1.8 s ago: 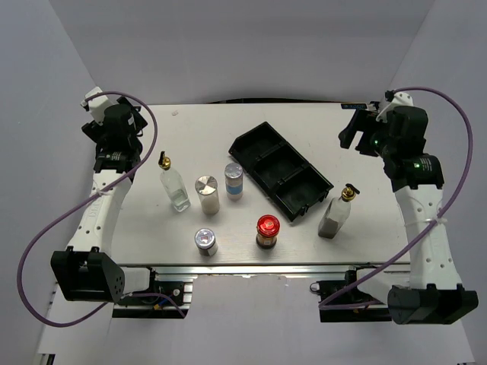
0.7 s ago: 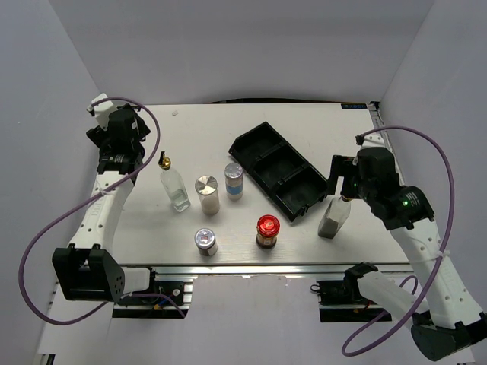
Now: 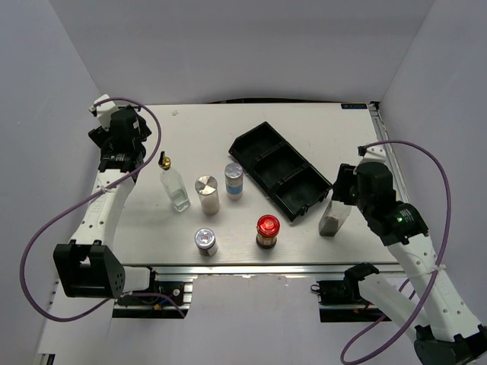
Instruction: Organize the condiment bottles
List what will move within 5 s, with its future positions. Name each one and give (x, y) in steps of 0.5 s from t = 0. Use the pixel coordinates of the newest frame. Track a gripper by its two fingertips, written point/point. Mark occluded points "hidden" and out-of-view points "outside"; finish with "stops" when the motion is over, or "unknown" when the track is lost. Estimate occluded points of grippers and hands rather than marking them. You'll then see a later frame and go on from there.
glass bottle with dark contents: (337, 211) (342, 209) (347, 188) (318, 136) (278, 111) (264, 116) (261, 122) stops
robot's left gripper: (111, 142)/(134, 126) (113, 143)/(136, 128) (110, 143)/(133, 127) (106, 138)/(129, 122) (103, 137)/(126, 120) (102, 137)/(125, 120) (99, 138)/(122, 120) (98, 137)/(121, 117) (115, 134)/(140, 119) (144, 142)/(172, 135) (157, 160)/(181, 156)
robot's right gripper: (334, 185)/(351, 186) (339, 186)/(351, 187) (354, 164)/(366, 165) (322, 90)/(335, 89) (268, 69)/(277, 67) (253, 85)/(261, 81) (250, 104)/(257, 100) (246, 110)/(262, 98) (254, 95)/(272, 82) (275, 85)/(298, 74) (288, 98)/(311, 90)

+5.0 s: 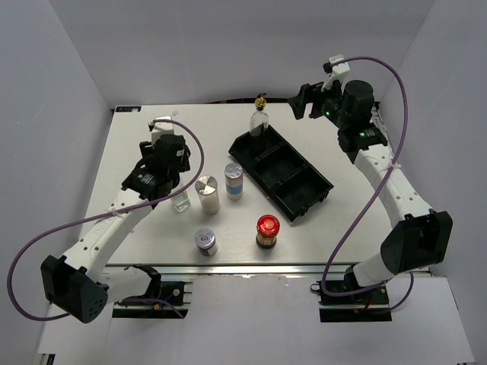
clear glass bottle with gold spout: (174, 186) (175, 184) (179, 172) (189, 149) (207, 130) (224, 124) (237, 126) (246, 128) (246, 127) (249, 127) (251, 131)
robot's left gripper: (157, 161)/(179, 157) (160, 162)/(172, 160) (162, 153)/(173, 150) (170, 121)/(182, 119) (195, 98)/(206, 96) (215, 92)/(226, 91) (230, 95)/(241, 95) (235, 95)/(246, 95) (236, 94)/(247, 94) (241, 96)/(252, 96) (244, 107)/(255, 107)
robot's right gripper: (289, 99)/(312, 91) (299, 100)/(323, 93) (316, 106)/(340, 102) (336, 112)/(362, 113) (354, 113)/(379, 119) (362, 116)/(386, 122) (362, 116)/(386, 123) (362, 118)/(386, 125) stops

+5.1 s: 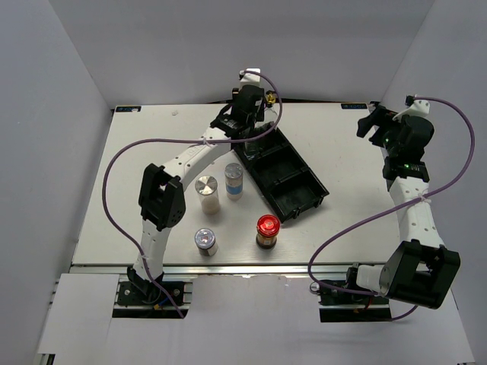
red-lidded jar: (267, 231) (267, 231) (267, 231) (267, 231) (267, 231) (267, 231) (269, 230) (264, 187) (283, 158) (288, 154) (287, 153)
robot's left gripper: (244, 107)/(258, 108) (238, 103)/(259, 104) (226, 105)/(253, 108) (177, 160)/(202, 153) (169, 170)/(192, 160) stops
robot's right gripper: (361, 120)/(384, 127) (354, 122)/(377, 127) (304, 144)/(324, 133) (256, 189)/(268, 169) (246, 213)/(258, 191) (258, 233)/(272, 212) (265, 237)/(276, 220) (263, 193)/(279, 179) (284, 148)/(303, 141) (284, 156)/(302, 151) (278, 148)/(299, 142)

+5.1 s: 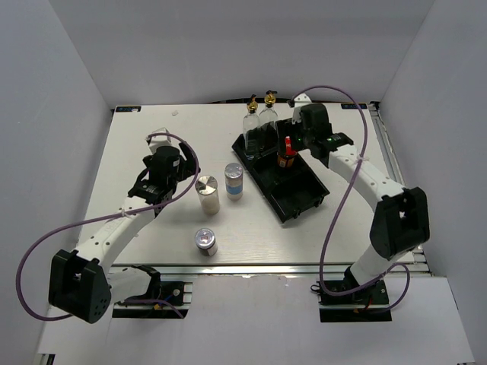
small silver-lidded jar: (205, 242) (205, 242) (205, 242) (205, 242) (226, 220) (260, 184) (270, 169) stops
robot's left gripper: (170, 169)/(194, 161) (166, 168)/(189, 157) (159, 171)/(182, 158) (158, 174)/(181, 161) (157, 174)/(180, 161) (159, 172)/(182, 160) (162, 172)/(185, 161) (167, 174)/(190, 164) stops
robot's right gripper: (279, 143)/(301, 137) (238, 201)/(248, 176) (218, 255)/(219, 230) (199, 250)/(201, 227) (214, 249)/(216, 230) (255, 181)/(269, 167) (262, 165)/(276, 155) (261, 165)/(275, 155) (257, 162)/(275, 151) (246, 161)/(260, 142) (233, 183)/(242, 162)

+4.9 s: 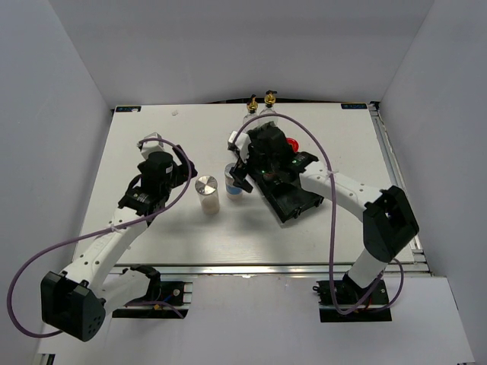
blue-labelled shaker: (234, 181) (234, 180) (246, 181) (297, 168) (307, 181) stops
white shaker with steel lid: (208, 195) (208, 195) (208, 195) (208, 195) (208, 195) (208, 195) (209, 195) (211, 195) (225, 193) (269, 178) (288, 189)
robot's left gripper: (169, 174)/(192, 164) (169, 175)/(192, 165) (171, 171)/(194, 161) (175, 174)/(198, 165) (181, 177)/(203, 168) (189, 183)/(213, 177) (192, 180)/(217, 177) (199, 189)/(224, 190) (212, 185)/(233, 188) (258, 166)/(277, 174) (280, 178)/(297, 190)
robot's right gripper: (234, 183)/(243, 163) (227, 177)/(234, 164) (239, 176)/(249, 163) (292, 159)/(310, 152) (301, 172)/(318, 168) (296, 173)/(319, 169) (296, 168)/(320, 164) (300, 162)/(325, 158) (304, 165)/(330, 161) (329, 158)/(355, 164) (337, 160)/(363, 168)

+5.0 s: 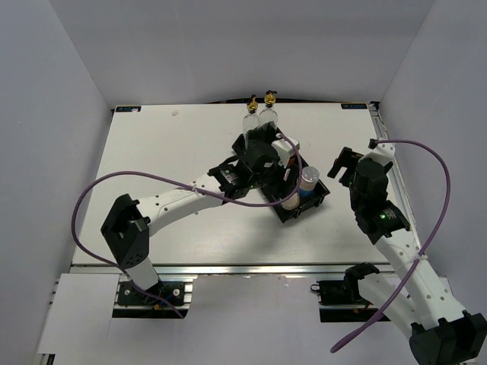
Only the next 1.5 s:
robot's left gripper: (280, 178)/(297, 189) (282, 179)/(299, 190) (280, 168)/(301, 181) (164, 136)/(189, 129)

